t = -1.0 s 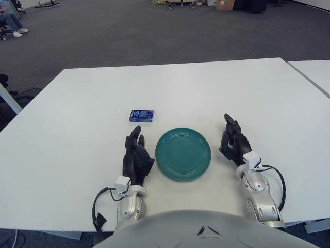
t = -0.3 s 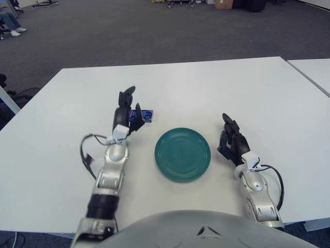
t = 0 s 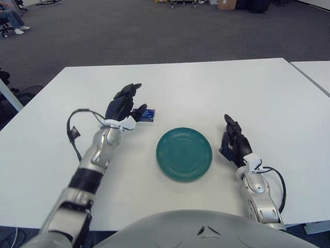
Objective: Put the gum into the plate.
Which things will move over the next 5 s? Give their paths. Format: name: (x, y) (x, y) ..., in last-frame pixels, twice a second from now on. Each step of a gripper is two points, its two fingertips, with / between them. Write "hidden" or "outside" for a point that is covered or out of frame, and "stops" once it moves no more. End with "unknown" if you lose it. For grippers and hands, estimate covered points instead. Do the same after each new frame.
blue gum pack: (142, 116) (142, 116) (142, 116) (143, 115) (143, 115) (141, 113) (138, 113) (138, 113) (132, 106) (130, 101) (143, 108)
left gripper: (146, 104)/(141, 84) (153, 113)/(153, 93) (150, 123)/(150, 104) (150, 123)/(150, 106) (149, 123)/(149, 106) (145, 119)/(149, 109) (142, 119)/(147, 108) (141, 121)/(148, 110) (138, 114)/(146, 105) (138, 108)/(147, 101) (152, 116)/(161, 109)
right gripper: (225, 132)/(225, 114) (225, 135)/(225, 117) (229, 136)/(229, 117) (235, 137)/(235, 118) (238, 137)/(238, 119) (238, 137)/(238, 119) (240, 136)/(240, 118) (242, 135)/(241, 118) stops

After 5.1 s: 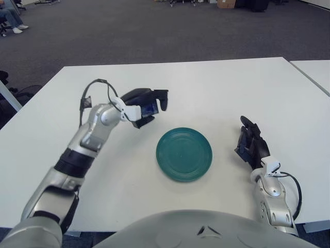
blue gum pack: (146, 109) (167, 127) (184, 144) (181, 150) (186, 151) (192, 154) stops
left gripper: (154, 117)/(164, 111) (173, 136)/(185, 130) (188, 154)/(203, 152) (186, 160)/(200, 160) (190, 165)/(207, 157) (188, 175)/(217, 145) (192, 176)/(220, 134) (180, 155)/(184, 118) (154, 137)/(140, 112) (138, 137)/(130, 117) (139, 137)/(134, 115)
right gripper: (242, 133)/(241, 116) (239, 133)/(239, 116) (239, 133)/(239, 116) (239, 133)/(238, 116) (238, 133)/(239, 116) (237, 133)/(237, 116) (237, 132)/(237, 115) (236, 132)/(236, 115) (234, 132)/(234, 115) (229, 133)/(227, 116) (223, 136)/(220, 117)

